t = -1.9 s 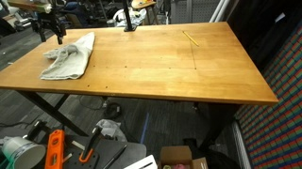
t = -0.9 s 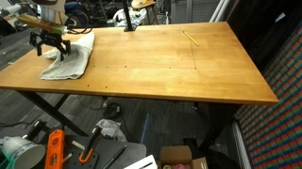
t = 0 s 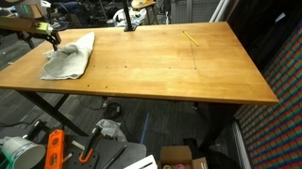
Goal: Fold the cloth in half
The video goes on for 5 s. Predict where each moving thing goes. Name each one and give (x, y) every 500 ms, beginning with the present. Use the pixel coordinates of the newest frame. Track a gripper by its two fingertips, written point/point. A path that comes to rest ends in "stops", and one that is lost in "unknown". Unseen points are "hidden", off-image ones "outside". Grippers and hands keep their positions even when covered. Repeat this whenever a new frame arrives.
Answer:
gripper: (55, 50)/(34, 48) (42, 40)/(19, 41) (41, 37)/(22, 44) (36, 38)/(18, 45) (37, 39)/(20, 46) (37, 37)/(20, 43) (44, 41)/(28, 46) (49, 46)/(34, 51) (50, 51)/(39, 54) (50, 56)/(44, 58) (51, 51)/(49, 51)

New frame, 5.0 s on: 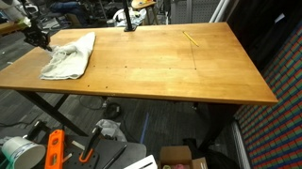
gripper: (51, 51)/(49, 51) (60, 40)/(58, 40) (69, 33)/(68, 33) (75, 21)/(74, 21) (76, 18)/(73, 17) (66, 24)/(58, 25) (69, 32)/(60, 35) (75, 34)/(67, 37) (78, 37)/(74, 38) (80, 37)/(79, 38) (82, 30)/(82, 30)

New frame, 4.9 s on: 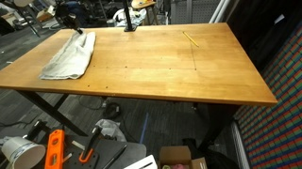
white cloth: (72, 57) (73, 54) (74, 52) (76, 49) (78, 46) (75, 50) (74, 54) (75, 56) stops
gripper: (81, 33)/(81, 33) (84, 25)/(84, 25) (90, 21)/(89, 21) (92, 15)/(91, 15) (91, 10)/(90, 10) (77, 17)/(76, 17) (64, 26)/(64, 26) (72, 35)/(71, 35) (72, 29)/(64, 32) (59, 31)/(44, 34) (55, 46)/(40, 51)

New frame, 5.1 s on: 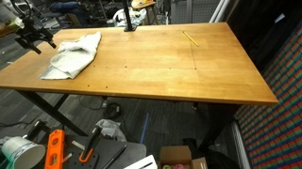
gripper: (55, 47)/(41, 53) (59, 53)/(46, 58) (59, 57)/(51, 61) (61, 59)/(60, 60) (61, 61)/(61, 61) (57, 67)/(57, 67) (48, 65)/(48, 65) (54, 50)/(54, 50) (58, 51)/(58, 52) (58, 71)/(57, 72) (60, 69)/(60, 69)

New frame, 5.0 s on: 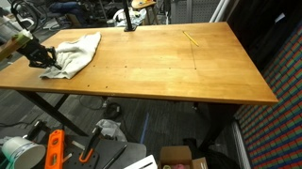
gripper: (60, 69)/(60, 69) (65, 67)/(65, 67) (66, 67)/(65, 67) (65, 68)/(65, 69) (65, 69)/(64, 69) (65, 69)/(65, 69) (69, 59)/(68, 59) (56, 51)/(55, 51) (42, 54)/(41, 54) (38, 59)/(38, 59) (41, 62)/(40, 62)

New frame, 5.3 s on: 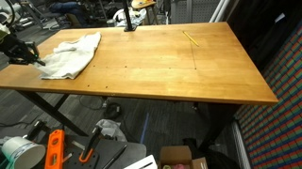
gripper: (44, 65)/(43, 65) (44, 59)/(35, 67) (31, 31)/(16, 42) (34, 21)/(24, 30) (51, 30)/(45, 38) (55, 36)/(49, 40) (63, 39)/(58, 42) (65, 42)/(62, 44) (69, 43)/(69, 43) (72, 34)/(71, 34) (68, 32)/(66, 32)

